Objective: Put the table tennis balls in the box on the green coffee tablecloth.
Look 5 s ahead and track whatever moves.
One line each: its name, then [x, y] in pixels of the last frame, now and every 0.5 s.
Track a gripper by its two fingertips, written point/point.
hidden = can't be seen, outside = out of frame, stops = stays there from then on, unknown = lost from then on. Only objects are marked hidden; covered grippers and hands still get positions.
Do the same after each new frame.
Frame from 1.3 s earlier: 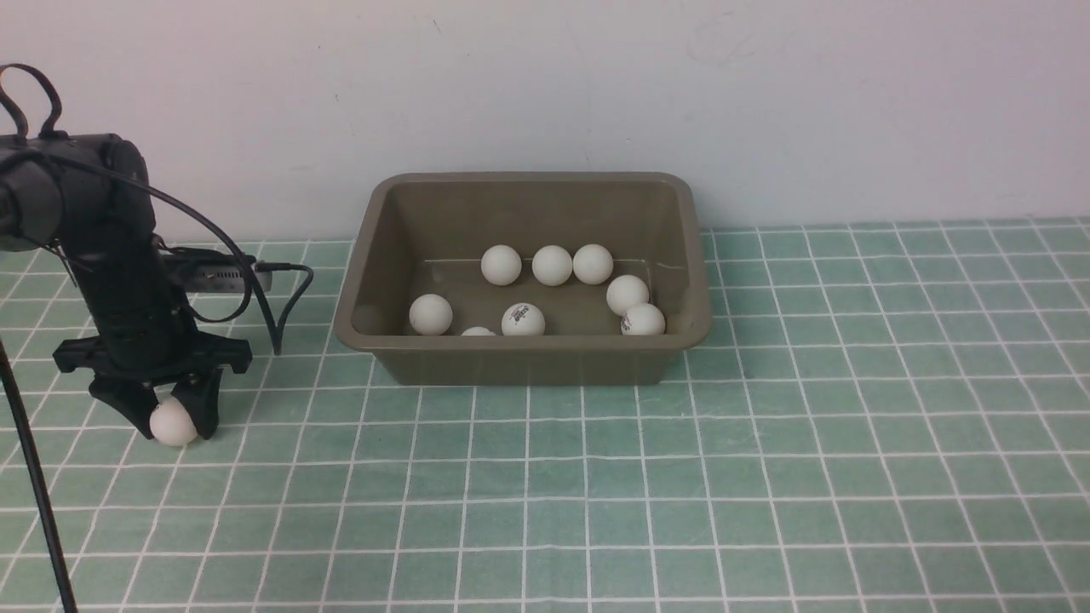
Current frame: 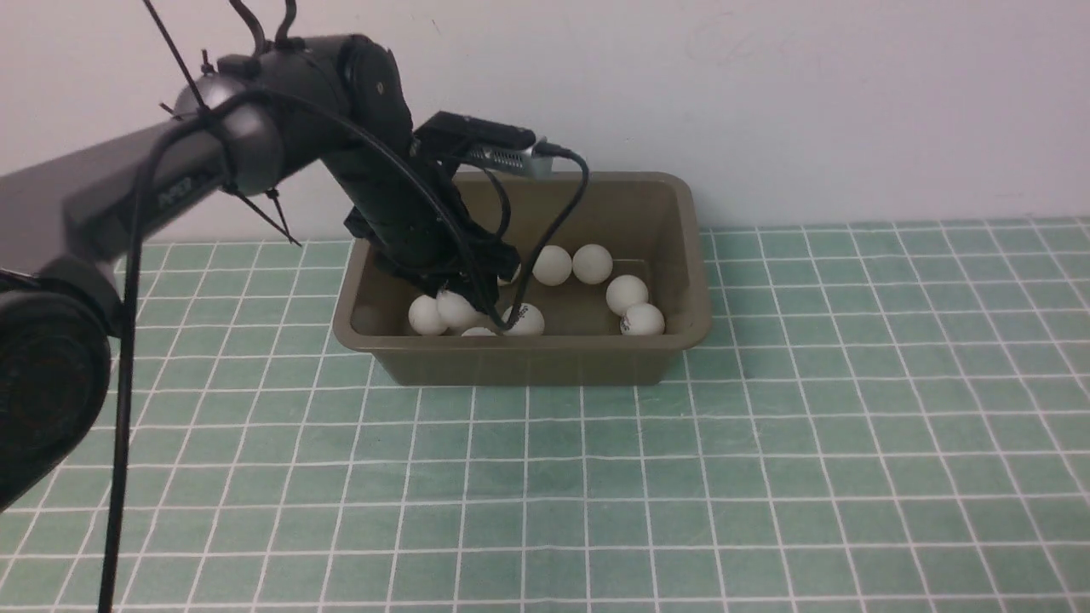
white table tennis ball: [458, 306] [433, 306] stops
robot's left gripper: [456, 300]/[499, 313] [438, 176]/[473, 188] outside [154, 137]/[154, 137] outside outside outside outside outside outside outside

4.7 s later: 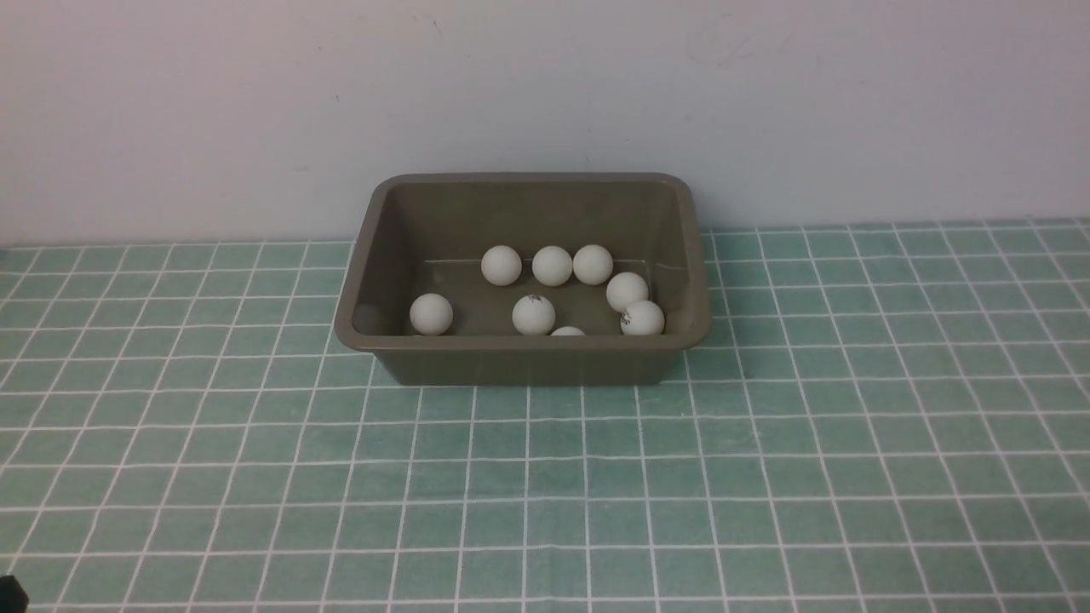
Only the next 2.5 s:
robot's left gripper: [4, 592]/[4, 592] outside stops

